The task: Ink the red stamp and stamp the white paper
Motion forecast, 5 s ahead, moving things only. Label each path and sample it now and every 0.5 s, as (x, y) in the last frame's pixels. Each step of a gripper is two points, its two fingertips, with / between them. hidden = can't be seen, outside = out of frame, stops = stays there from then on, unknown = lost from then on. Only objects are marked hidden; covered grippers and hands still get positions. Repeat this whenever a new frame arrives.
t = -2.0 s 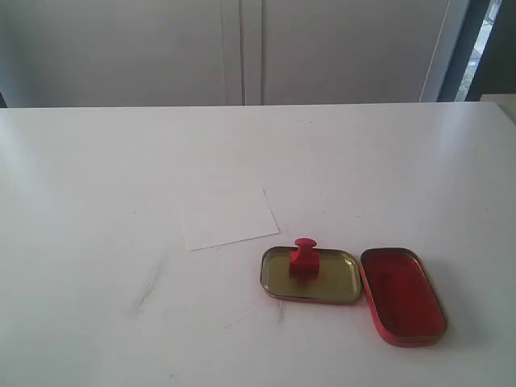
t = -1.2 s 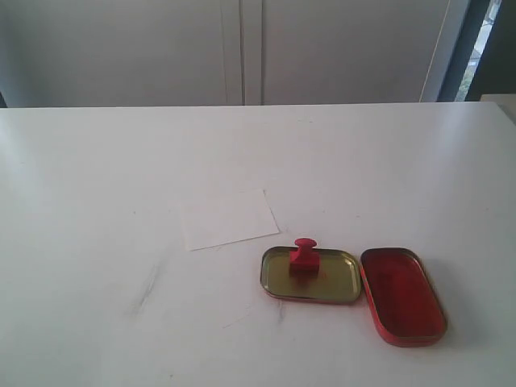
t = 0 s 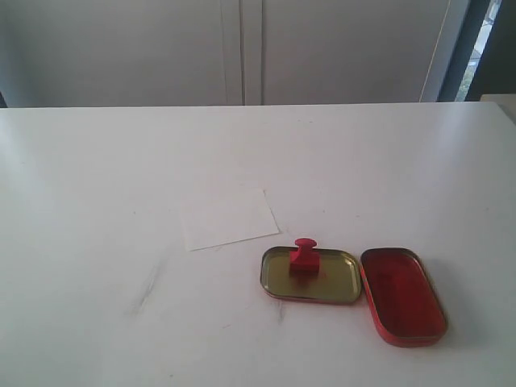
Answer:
robot's right gripper: outside outside outside (431, 144)/(431, 144) (342, 178)/(342, 178) (312, 208)/(312, 208) (300, 237)/(303, 217) (299, 252)/(301, 227) (301, 257)/(302, 231) (301, 272)/(302, 247) (301, 270)/(302, 255)

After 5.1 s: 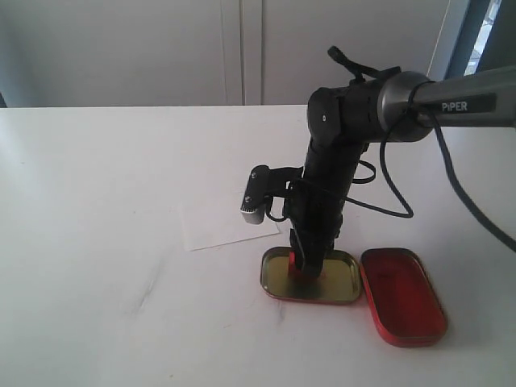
red stamp: (304, 260) (304, 242) (306, 228) (319, 234) (330, 240) (357, 227) (393, 246) (413, 263) (414, 270) (407, 269) (402, 275)
robot's right gripper: (301, 270)/(302, 255) (302, 263)/(303, 249) (301, 241)/(305, 227) (309, 243)/(318, 230) (321, 250)/(333, 240) (345, 232)/(360, 224) (390, 252)/(406, 246) (404, 264)/(422, 259) (399, 267)/(419, 265) (395, 264)/(416, 264) (392, 276)/(412, 275)

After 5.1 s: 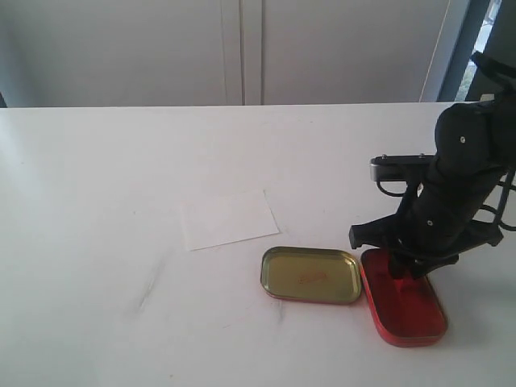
red stamp: (401, 276) (398, 278) (397, 279) (398, 279) (398, 279) (399, 280) (399, 278) (398, 275) (398, 275) (398, 267) (398, 259)
gold tin lid: (310, 275) (310, 275) (310, 275) (310, 275) (310, 275) (310, 275) (310, 275) (310, 275) (310, 275) (304, 275) (297, 274)
robot's right gripper: (391, 275)/(411, 275) (388, 277)/(407, 277) (385, 283)/(405, 283) (384, 286)/(404, 287) (384, 288)/(403, 288) (384, 281)/(403, 281) (386, 275)/(405, 275) (386, 274)/(406, 275) (386, 274)/(406, 274) (387, 268)/(407, 268) (387, 268)/(407, 268)

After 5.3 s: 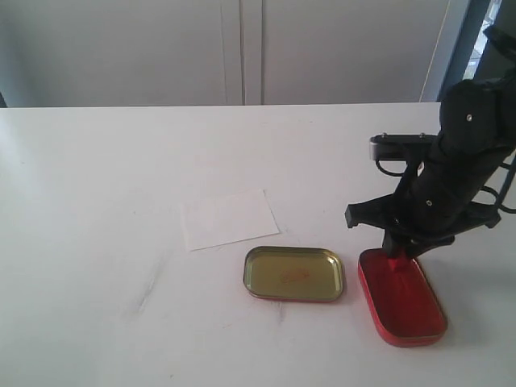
red stamp: (397, 255) (390, 219) (379, 179) (364, 147) (352, 140) (322, 156) (280, 162) (240, 187) (233, 207) (231, 208) (235, 205)
robot's right gripper: (384, 255)/(404, 255) (375, 218)/(394, 218) (366, 171)/(385, 170) (350, 147)/(367, 145) (338, 141)/(353, 138) (311, 157)/(325, 152) (265, 164)/(277, 158) (225, 192)/(236, 184) (225, 214)/(234, 204) (224, 214)/(234, 204) (226, 210)/(236, 201)

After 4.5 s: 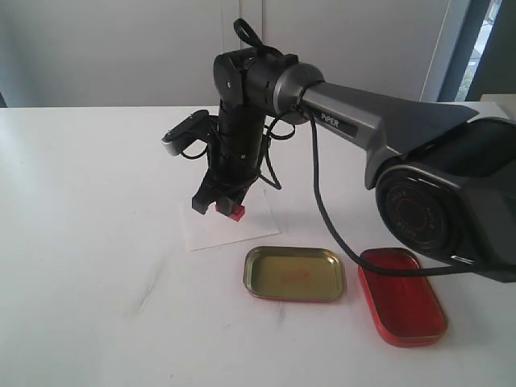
red stamp: (231, 208) (235, 205) (235, 207) (236, 217) (236, 217) (236, 217) (235, 216) (234, 215) (232, 213) (235, 204) (234, 189)
robot's right gripper: (224, 214)/(234, 204) (226, 210)/(236, 201) (226, 210)/(236, 202) (229, 231)/(240, 224) (230, 235)/(241, 228) (231, 237)/(241, 229) (231, 237)/(242, 229) (227, 228)/(238, 219) (226, 219)/(236, 211) (227, 207)/(238, 199) (225, 198)/(236, 189)

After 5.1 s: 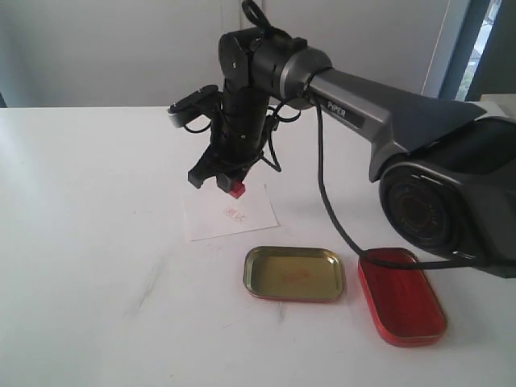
red stamp: (234, 186) (236, 162) (263, 158) (297, 160) (319, 183) (316, 207) (311, 211) (308, 214) (311, 214) (315, 214) (322, 212)
robot's right gripper: (224, 190)/(235, 181) (227, 162)/(239, 158) (256, 162)/(268, 159) (288, 159)/(300, 159) (312, 180)/(322, 182) (303, 209)/(312, 211) (294, 219)/(303, 222) (297, 213)/(306, 215) (300, 213)/(310, 216) (299, 210)/(317, 215) (317, 203)/(336, 210)

